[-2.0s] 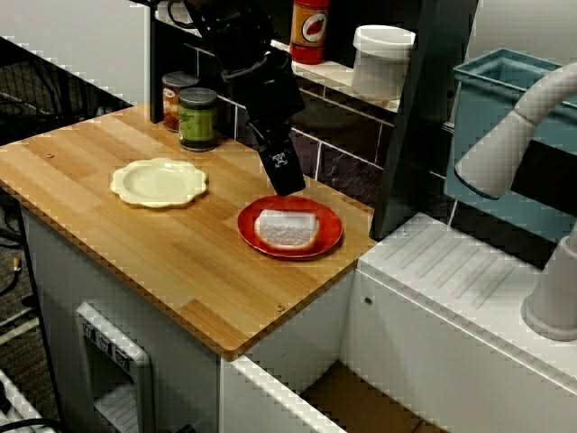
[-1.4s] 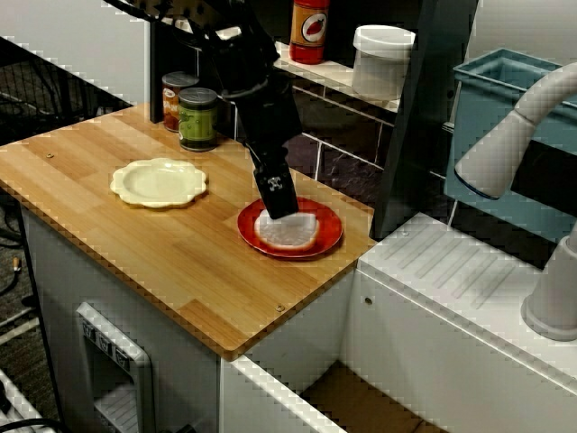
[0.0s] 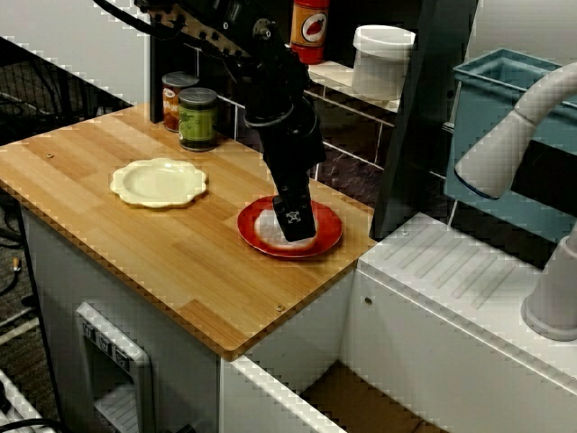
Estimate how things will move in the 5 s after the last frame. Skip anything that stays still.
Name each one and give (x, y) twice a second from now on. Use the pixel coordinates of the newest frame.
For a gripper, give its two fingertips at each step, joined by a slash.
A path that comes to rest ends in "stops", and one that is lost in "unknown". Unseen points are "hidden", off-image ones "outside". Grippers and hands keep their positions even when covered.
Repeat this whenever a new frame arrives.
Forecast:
white and orange toy sushi: (287, 230) (287, 229) (288, 226) (244, 186) (186, 123) (155, 135) (143, 152) (151, 167) stops
black robot gripper: (300, 237)/(297, 210) (293, 246)/(291, 217) (290, 244)/(289, 222) (246, 201)/(245, 182) (189, 134)/(187, 119) (155, 148)/(158, 132) (143, 166)/(148, 149) (152, 162)/(154, 139) (169, 150)/(160, 132) (176, 122)/(162, 119) (163, 130)/(173, 115)

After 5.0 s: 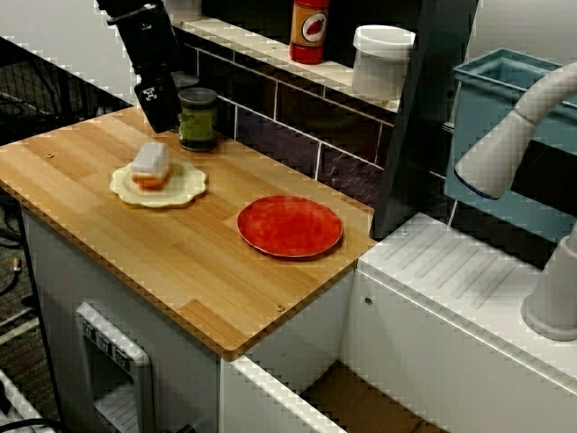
white and orange toy sushi: (151, 166) (151, 166) (151, 166) (152, 166) (152, 166) (152, 166) (151, 167) (153, 165) (160, 124) (168, 87) (158, 99)
black robot gripper: (163, 130)/(173, 115) (161, 137)/(167, 120) (168, 141)/(162, 124) (174, 144)/(156, 128) (181, 148)/(151, 132) (174, 165)/(139, 149) (166, 181)/(127, 166) (158, 184)/(130, 173) (161, 140)/(137, 133) (166, 98)/(148, 96) (154, 111)/(136, 106)

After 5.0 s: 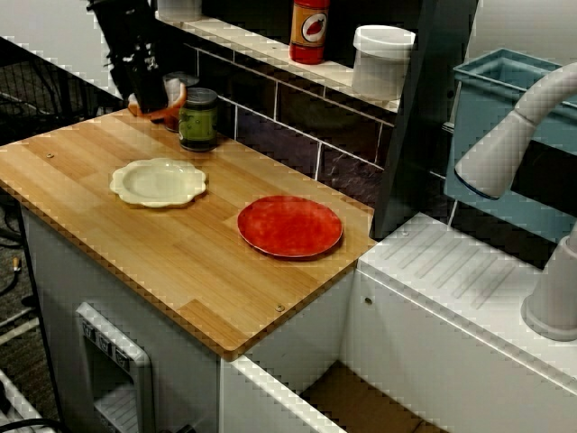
white and orange toy sushi: (158, 99) (178, 117) (210, 150) (243, 176) (269, 186) (271, 197) (265, 214) (266, 211) stops
black robot gripper: (154, 111)/(136, 106) (173, 133)/(157, 123) (205, 169)/(190, 154) (236, 197)/(222, 181) (262, 211)/(248, 193) (265, 224)/(253, 204) (259, 244)/(251, 220) (265, 242)/(254, 219) (271, 241)/(258, 218) (265, 239)/(252, 207) (268, 227)/(250, 196)

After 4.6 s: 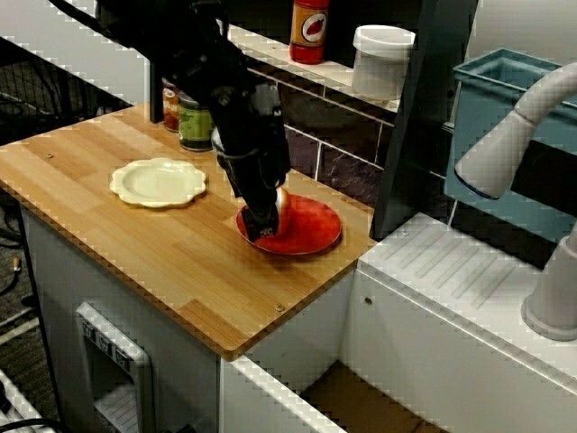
white and orange toy sushi: (270, 210) (271, 211) (272, 211) (272, 212) (272, 212) (272, 212) (270, 210) (268, 207) (266, 204) (255, 184) (234, 156)
black robot gripper: (262, 238)/(250, 204) (270, 224)/(250, 195) (277, 210)/(251, 185) (284, 199)/(251, 179) (286, 204)/(251, 186) (289, 209)/(250, 193) (286, 214)/(249, 200) (282, 219)/(249, 207) (278, 225)/(248, 214) (261, 203)/(232, 194) (236, 173)/(208, 163)

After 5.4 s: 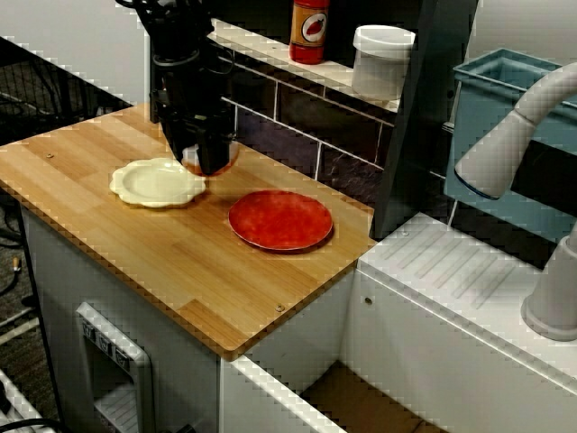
white and orange toy sushi: (210, 157) (179, 157) (163, 165) (166, 179) (164, 179) (162, 179) (165, 173) (179, 160) (201, 151) (218, 144) (224, 149)
black robot gripper: (211, 173)/(185, 162) (178, 174)/(154, 163) (162, 173)/(136, 162) (168, 171)/(136, 160) (178, 170)/(147, 160) (179, 179)/(148, 166) (182, 186)/(150, 167) (187, 172)/(162, 159) (206, 161)/(183, 150) (224, 153)/(200, 141) (229, 156)/(206, 144)

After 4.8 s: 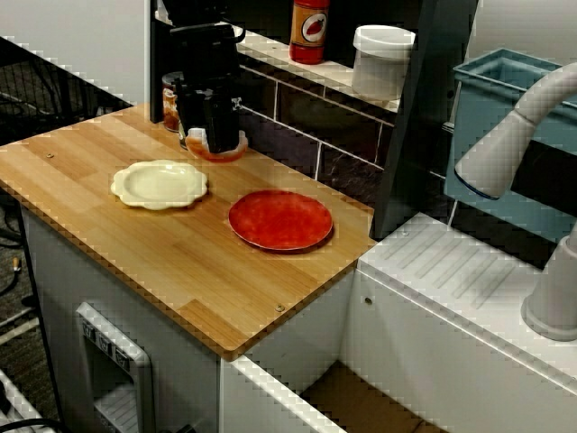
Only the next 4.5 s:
white and orange toy sushi: (216, 144) (237, 156) (252, 167) (234, 202) (205, 238) (202, 241) stops
black robot gripper: (221, 152)/(197, 141) (242, 163)/(218, 150) (258, 175)/(234, 161) (265, 180)/(236, 171) (264, 179)/(231, 175) (251, 192)/(220, 184) (230, 208)/(204, 192) (205, 215)/(185, 193) (180, 214)/(183, 189) (160, 217)/(183, 191)

